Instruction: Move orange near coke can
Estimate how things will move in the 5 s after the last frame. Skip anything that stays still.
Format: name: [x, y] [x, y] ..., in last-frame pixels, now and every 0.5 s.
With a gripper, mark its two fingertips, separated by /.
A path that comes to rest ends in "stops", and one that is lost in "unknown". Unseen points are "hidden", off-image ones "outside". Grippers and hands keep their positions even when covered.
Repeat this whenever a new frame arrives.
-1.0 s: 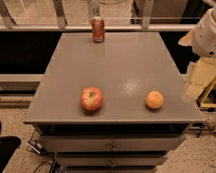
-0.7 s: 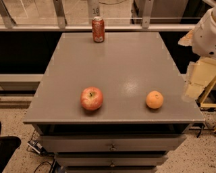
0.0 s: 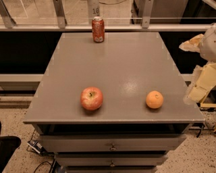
orange: [155, 100] [155, 100] [155, 100] [155, 100] [155, 100] [155, 100] [155, 100] [154, 98] [154, 98] [148, 93] [143, 87]
robot gripper: [180, 47]/[186, 102] [174, 52]/[178, 107] [168, 57]/[169, 112] [163, 61]/[163, 116] [159, 65]/[158, 117] [155, 70]/[154, 117] [152, 76]/[150, 116] [148, 86]/[146, 107] [146, 90]/[144, 105] [141, 85]/[139, 99] [135, 80]/[134, 94]

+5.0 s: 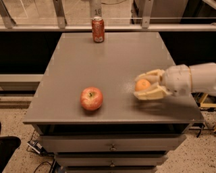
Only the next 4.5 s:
orange: [143, 87] [122, 60] [111, 46] [109, 38] [111, 36] [111, 37] [109, 42] [111, 40] stops
robot gripper: [135, 80]/[134, 94] [115, 54]/[113, 66] [106, 40]/[102, 51] [105, 32]/[100, 42] [107, 31]/[102, 40] [108, 32]/[103, 41] [107, 38]/[102, 45] [109, 35]/[105, 43] stops

